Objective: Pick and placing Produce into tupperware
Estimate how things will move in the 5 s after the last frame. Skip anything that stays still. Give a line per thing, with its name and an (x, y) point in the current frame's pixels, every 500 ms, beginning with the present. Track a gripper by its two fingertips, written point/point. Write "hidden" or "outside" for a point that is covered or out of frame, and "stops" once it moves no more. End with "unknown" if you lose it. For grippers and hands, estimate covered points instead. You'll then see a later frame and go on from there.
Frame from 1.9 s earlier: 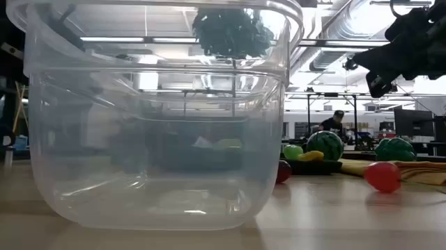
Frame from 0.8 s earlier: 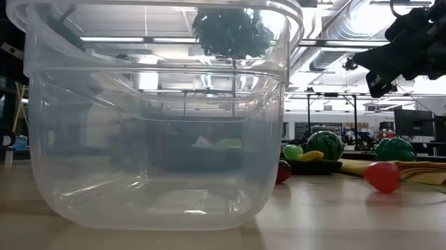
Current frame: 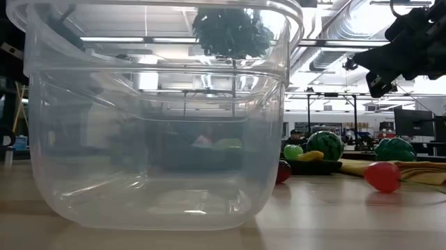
robot's left gripper: (100, 76)/(100, 76) (100, 76)/(100, 76) (100, 76)/(100, 76) (100, 76)/(100, 76) (100, 76)/(100, 76) (121, 44)/(121, 44) outside outside outside outside outside
robot's right gripper: (354, 60)/(354, 60) (354, 60)/(354, 60) (354, 60)/(354, 60) (353, 51)/(353, 51) (347, 44)/(347, 44) (351, 9)/(351, 9) (320, 11)/(322, 14) (314, 58)/(322, 62) (305, 97)/(313, 103) (306, 111)/(315, 116) (297, 125)/(310, 131)

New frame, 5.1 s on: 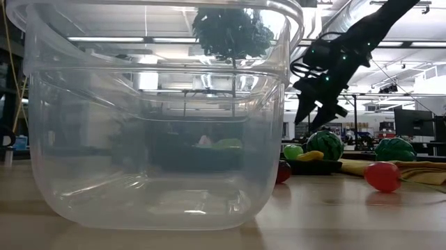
robot's right gripper: (295, 123)/(308, 130) (293, 137)/(310, 143) (287, 143)/(304, 149) (282, 144)/(298, 150) (283, 143)/(298, 149) (282, 143)/(297, 148) (282, 153)/(297, 159) (281, 151)/(294, 154) (284, 156)/(297, 159) stops

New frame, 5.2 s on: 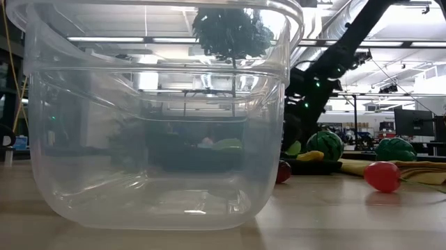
light green toy cabbage: (291, 149) (297, 133) (300, 124) hidden hidden hidden hidden hidden hidden (199, 69) (195, 83)
robot's right gripper: (284, 150)/(293, 152) (291, 141)/(298, 143) (298, 104)/(307, 109) (310, 51)/(317, 62) outside/(307, 6) outside outside outside (159, 0)/(188, 39) (176, 72)/(204, 94) (175, 85)/(205, 106)

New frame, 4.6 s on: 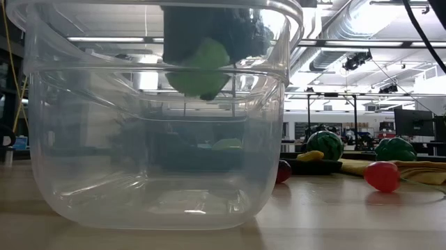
light green toy cabbage: (199, 69) (195, 87) (193, 132) (192, 157) (192, 157) (194, 157) stops
robot's right gripper: (176, 79)/(205, 99) (174, 85)/(206, 106) (171, 83)/(207, 108) outside/(211, 20) outside (328, 31)/(339, 51) (382, 52)/(380, 76) (401, 90)/(383, 103) (403, 107)/(385, 119) (421, 126)/(393, 134) (403, 132)/(383, 136)

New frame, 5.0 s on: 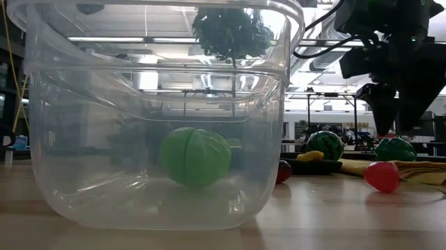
dark green bell pepper: (395, 151) (395, 151) (395, 151) (396, 151) (397, 149) (393, 121) (372, 68) (353, 21) hidden hidden hidden
robot's right gripper: (403, 132)/(383, 136) (410, 145)/(386, 147) (408, 165)/(384, 164) (407, 165)/(386, 163) (404, 162)/(386, 161) (392, 120)/(380, 128) (370, 60)/(362, 80) outside/(330, 18) outside outside outside

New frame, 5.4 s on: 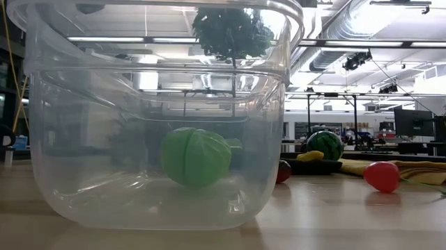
dark green bell pepper: hidden hidden hidden hidden hidden hidden hidden (204, 40) (197, 72) (192, 129) (190, 162)
robot's right gripper: outside outside outside outside outside outside outside/(195, 7) (191, 42)/(193, 79) (173, 34)/(182, 78) (152, 4)/(168, 60) outside

